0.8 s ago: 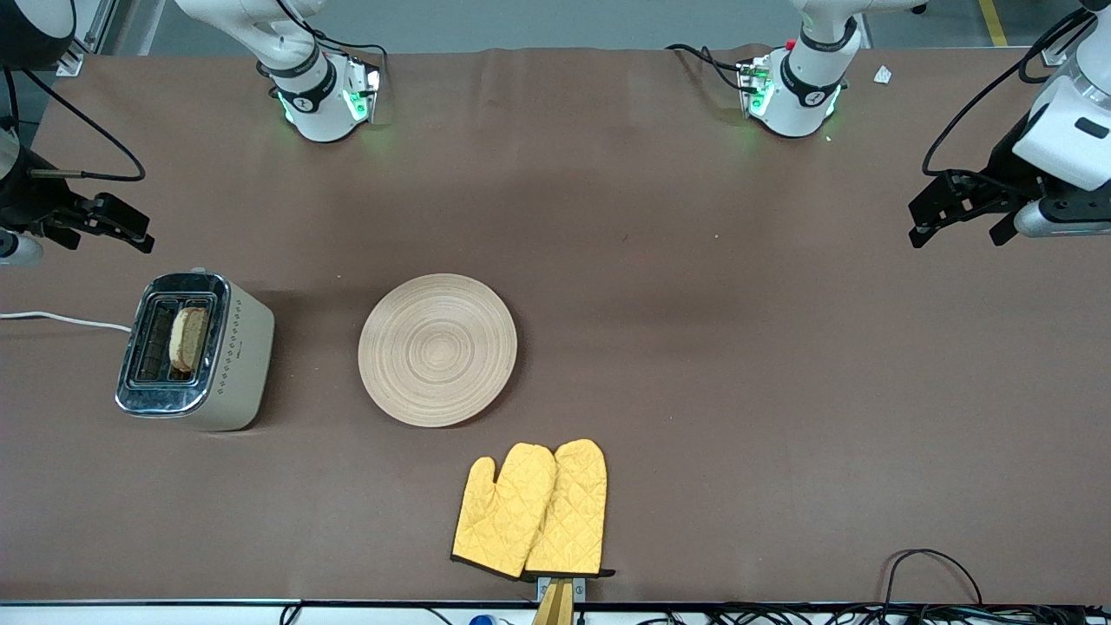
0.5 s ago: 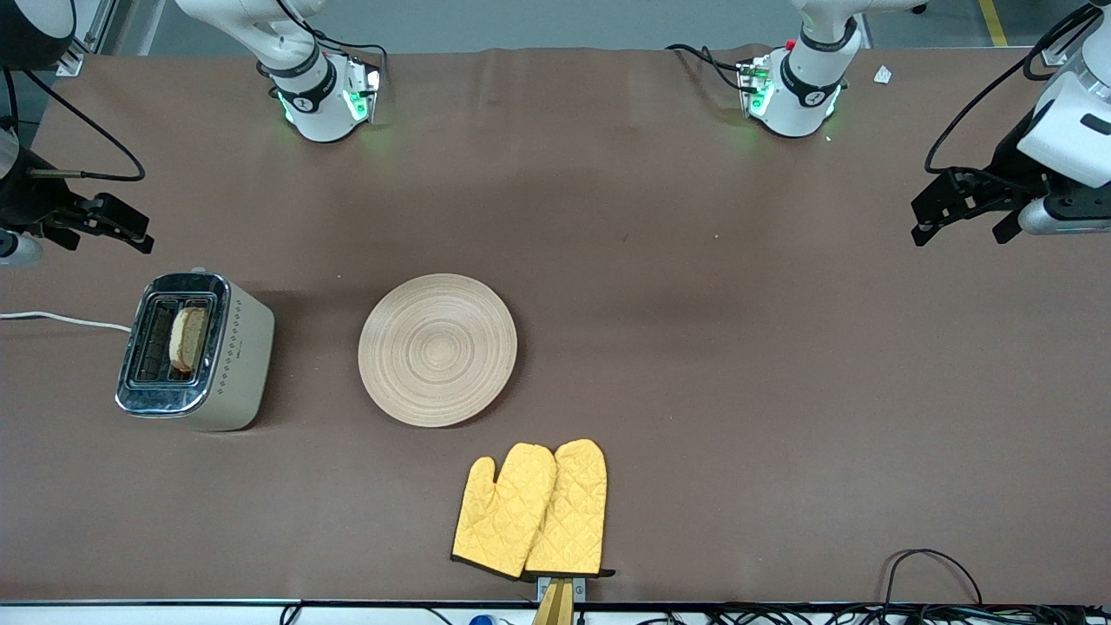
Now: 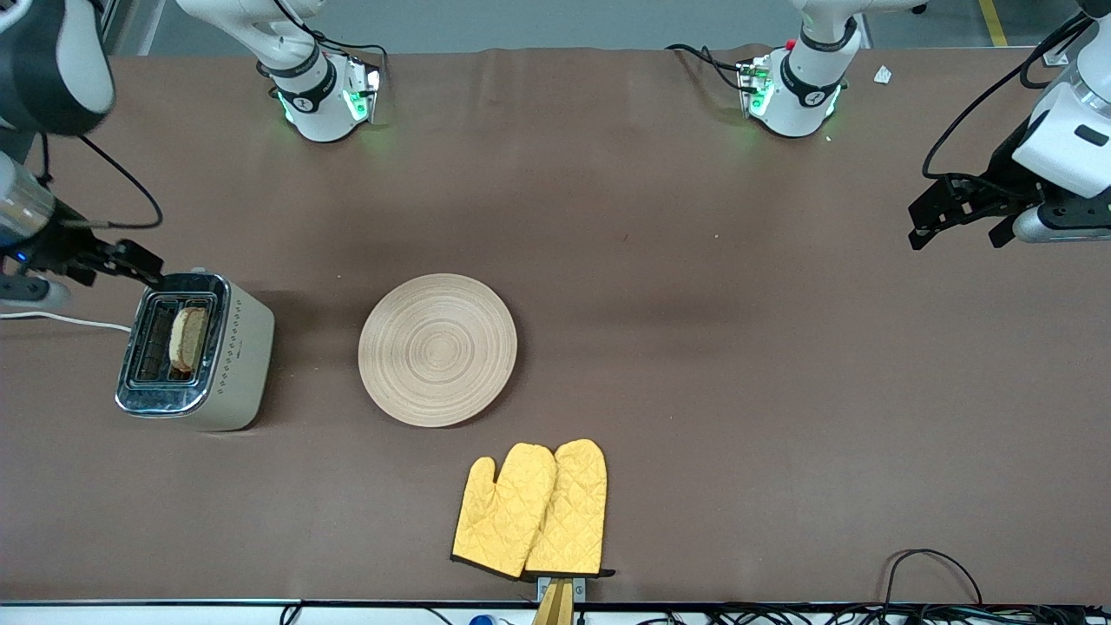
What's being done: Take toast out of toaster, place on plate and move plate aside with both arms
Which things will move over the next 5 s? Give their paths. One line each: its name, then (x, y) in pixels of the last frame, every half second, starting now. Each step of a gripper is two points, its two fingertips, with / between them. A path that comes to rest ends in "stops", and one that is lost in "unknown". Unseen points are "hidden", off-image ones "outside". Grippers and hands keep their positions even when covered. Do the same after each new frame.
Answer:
slice of toast: (188, 339) (188, 339) (188, 339) (169, 323) (266, 329) (367, 336) (426, 343) (412, 349) (401, 354) stops
robot's left gripper: (915, 244)/(989, 242) (915, 244)/(989, 242) (919, 244)/(993, 242) (921, 244)/(995, 241) (922, 244)/(995, 241) (919, 247)/(992, 244) (904, 252)/(973, 249) (792, 273)/(845, 277) (623, 325)/(659, 321) (508, 347)/(544, 344) (492, 350)/(518, 348)
robot's right gripper: (95, 281)/(159, 285) (148, 324)/(202, 329) (173, 334)/(195, 336) (147, 315)/(153, 315) (253, 314)/(258, 314) (405, 323)/(409, 323) (395, 342)/(399, 342) (333, 349)/(363, 347) (213, 319)/(261, 314) (40, 265)/(114, 265) (23, 272)/(100, 272)

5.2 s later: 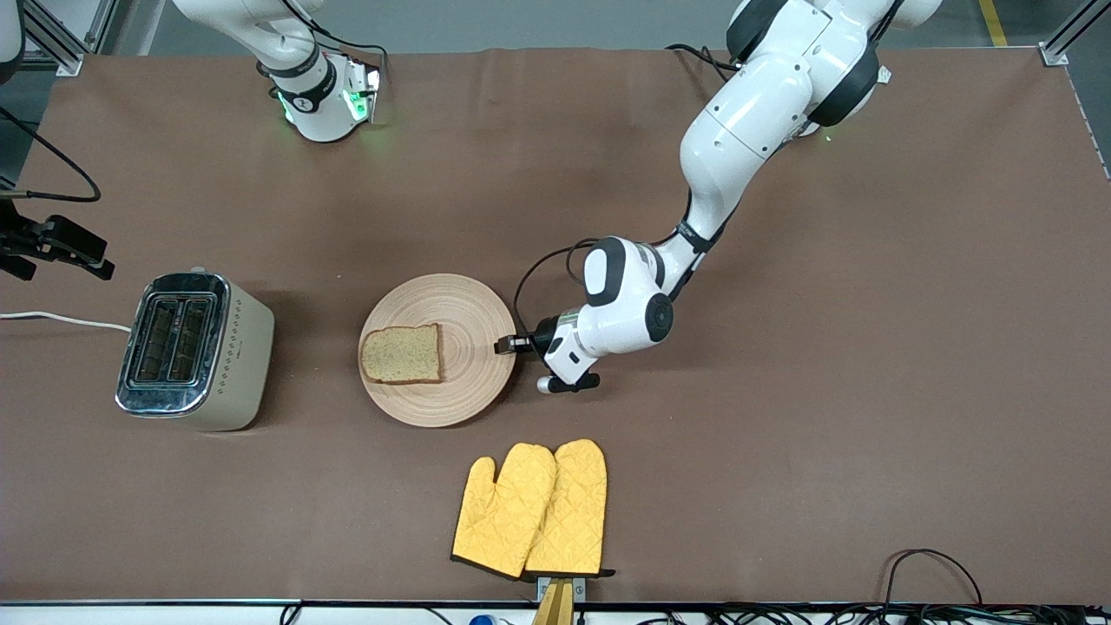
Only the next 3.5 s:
slice of toast: (401, 354) (423, 370) (567, 357) (709, 342) (735, 344) (760, 345) stops
round wooden plate: (437, 349) (456, 365) (605, 356) (753, 346) (775, 346) (798, 347) stops
robot's left gripper: (493, 349)/(511, 347) (509, 359)/(514, 359) (683, 383)/(686, 384) (827, 365)/(829, 367) (865, 361)/(865, 363) (888, 370)/(897, 382) (849, 361)/(899, 383) (924, 268)/(1002, 279)

